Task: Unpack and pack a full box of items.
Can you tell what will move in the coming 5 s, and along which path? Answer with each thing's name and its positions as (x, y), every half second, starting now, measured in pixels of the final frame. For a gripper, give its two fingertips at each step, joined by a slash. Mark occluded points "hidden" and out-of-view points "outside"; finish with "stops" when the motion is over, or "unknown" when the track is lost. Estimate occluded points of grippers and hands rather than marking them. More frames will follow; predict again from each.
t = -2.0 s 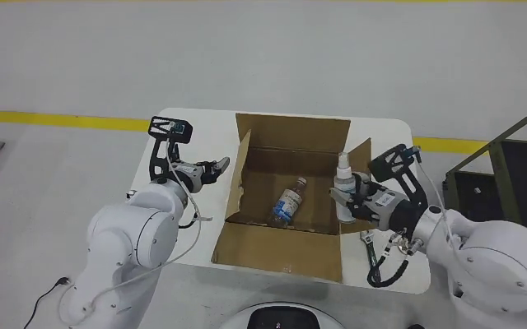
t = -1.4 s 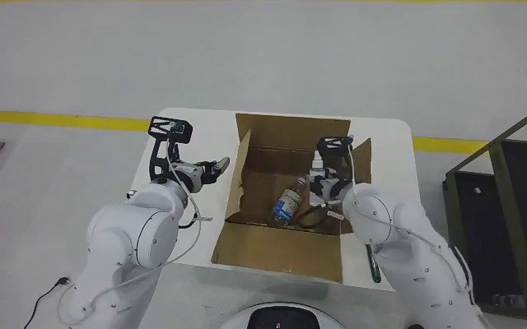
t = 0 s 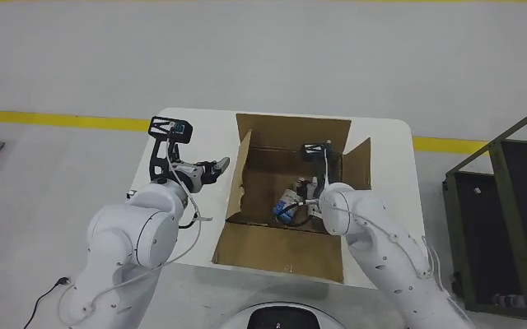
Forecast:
round metal flange: hidden hidden (408, 245) (408, 245) (408, 245) (408, 245) (408, 245) (408, 245) (408, 245) (406, 245) (411, 231)
robot's right gripper: (290, 185)/(326, 183) (341, 154)/(341, 154) (433, 161)/(433, 161) (436, 218)/(437, 218) (424, 234)/(424, 234) (417, 234)/(418, 234) (405, 240)/(424, 233) (408, 249)/(431, 240) (403, 250)/(422, 242) (404, 249)/(413, 245) (408, 234)/(415, 232)

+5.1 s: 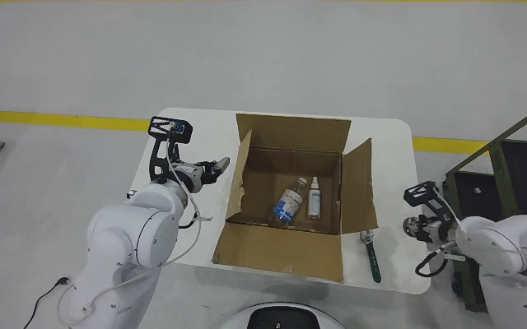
round metal flange: (413, 227) (428, 201) (429, 194) (391, 163) (329, 163) (320, 169) (312, 184) (304, 211) hidden hidden (310, 216)
robot's right gripper: (412, 229)/(419, 226) (435, 203)/(444, 198) (428, 196)/(436, 190) (389, 166)/(398, 158) (326, 167)/(333, 160) (314, 170)/(320, 164) (306, 183)/(312, 178) (295, 200)/(301, 195) (296, 208)/(302, 203) (280, 208)/(309, 180) (333, 157)/(334, 157)

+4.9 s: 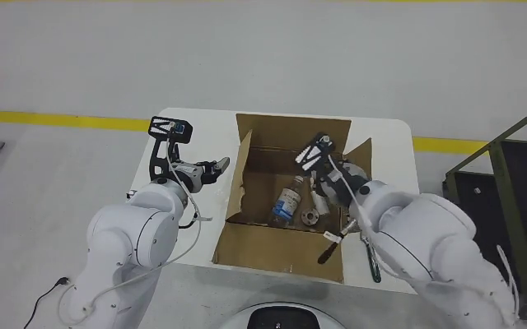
green-handled adjustable wrench: (371, 256) (371, 256) (371, 256) (371, 256) (371, 256) (371, 256) (371, 256) (370, 255) (381, 244) (394, 235) (407, 225)
robot's right gripper: (311, 165)/(316, 160) (413, 168)/(413, 168) (411, 245)/(412, 245) (400, 256)/(401, 256) (375, 259)/(385, 257) (366, 258)/(386, 255) (361, 257)/(380, 255) (368, 253)/(370, 253) (379, 241)/(380, 241) (408, 225)/(409, 225) (408, 220)/(409, 219)

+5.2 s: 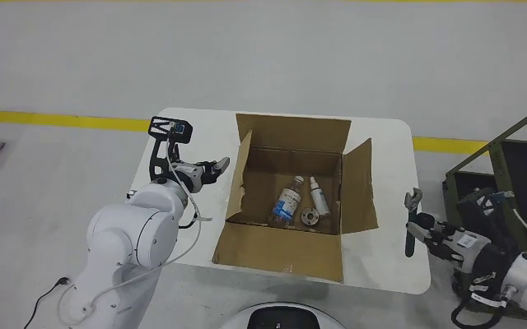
green-handled adjustable wrench: (412, 221) (392, 229) (378, 223) (325, 199) (293, 183) (279, 184) (265, 186) (258, 190) stops
robot's right gripper: (408, 224)/(409, 223) (388, 232)/(389, 231) (374, 226)/(374, 225) (323, 196)/(324, 196) (294, 181)/(295, 181) (284, 185)/(286, 185) (261, 187)/(262, 187) (251, 184)/(265, 188) (255, 168)/(255, 168) (322, 153)/(322, 153) (389, 164)/(389, 164)

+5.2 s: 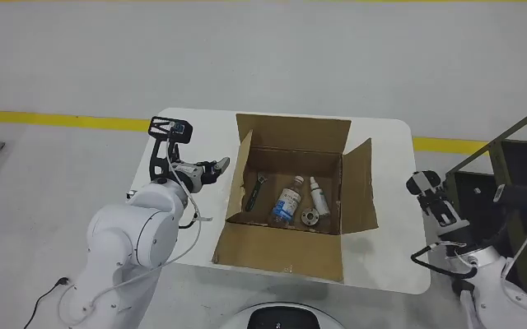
robot's left gripper: (174, 152)/(232, 161) (189, 154)/(240, 165) (238, 170)/(239, 171) (254, 185)/(255, 185) (251, 189)/(251, 189) (245, 181)/(254, 186) (224, 158)/(265, 194) (224, 158)/(266, 195) (207, 176)/(235, 230) (199, 198)/(220, 255) (193, 204)/(212, 262)
robot's right gripper: (413, 172)/(413, 172) (372, 175)/(372, 175) (324, 172)/(324, 173) (311, 175)/(312, 175) (322, 178)/(322, 178) (315, 174)/(315, 174) (328, 172)/(328, 172) (335, 176)/(335, 176) (344, 167)/(344, 167) (342, 167)/(342, 167) (335, 168)/(335, 168)

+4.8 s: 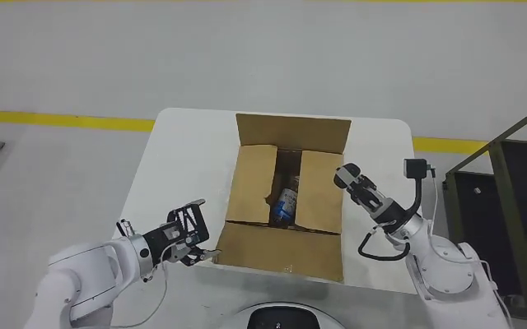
brown cardboard box: (286, 196) (286, 196) (286, 190) (288, 182) (288, 179) (288, 179) (288, 179) (288, 179) (288, 180) (287, 187) (287, 193)
robot's left gripper: (199, 197)/(220, 255) (192, 225)/(200, 282) (217, 204)/(228, 260) (223, 168)/(246, 223) (222, 149)/(251, 193) (218, 148)/(248, 191) (204, 152)/(239, 196) (193, 157)/(230, 201) stops
robot's right gripper: (335, 169)/(336, 169) (335, 168)/(335, 168) (343, 166)/(343, 166) (366, 161)/(366, 161) (364, 166)/(364, 166) (321, 184)/(321, 184) (345, 150)/(345, 150) (377, 107)/(377, 107) (328, 95)/(329, 95) (315, 130)/(315, 130) (298, 172)/(298, 172)

